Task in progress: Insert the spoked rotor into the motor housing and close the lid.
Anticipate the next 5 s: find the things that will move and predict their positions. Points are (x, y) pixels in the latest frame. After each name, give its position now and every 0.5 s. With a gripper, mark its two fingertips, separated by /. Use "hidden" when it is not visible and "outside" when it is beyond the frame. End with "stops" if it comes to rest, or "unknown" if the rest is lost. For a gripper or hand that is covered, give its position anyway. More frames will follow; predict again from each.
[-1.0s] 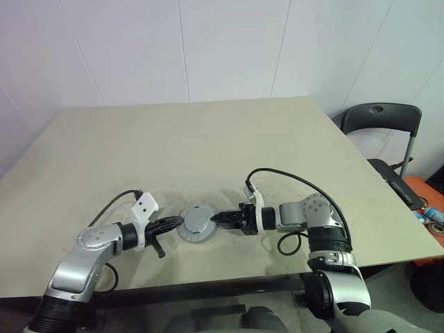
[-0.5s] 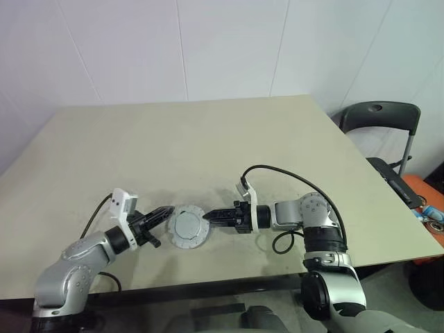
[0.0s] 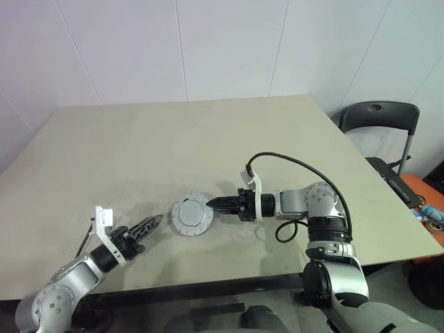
round gray motor housing with lid: (193, 215) (188, 203) (176, 203) (179, 203) (173, 200) (149, 185) (131, 184) (130, 192) (128, 199) stops
left gripper: (163, 215)/(160, 221) (178, 211)/(173, 219) (185, 201)/(178, 212) (179, 201)/(174, 210) (173, 196)/(168, 205) (149, 178)/(147, 188) (130, 175)/(130, 187) (129, 183)/(129, 195) (128, 191)/(127, 204) (145, 190)/(124, 203) (168, 189)/(126, 195)
right gripper: (206, 203)/(210, 209) (203, 191)/(207, 197) (192, 192)/(197, 198) (194, 189)/(199, 196) (198, 195)/(206, 199) (210, 200)/(219, 189) (207, 206)/(217, 183) (206, 205)/(215, 182) (204, 203)/(214, 181) (204, 203)/(214, 181) (210, 202)/(219, 180)

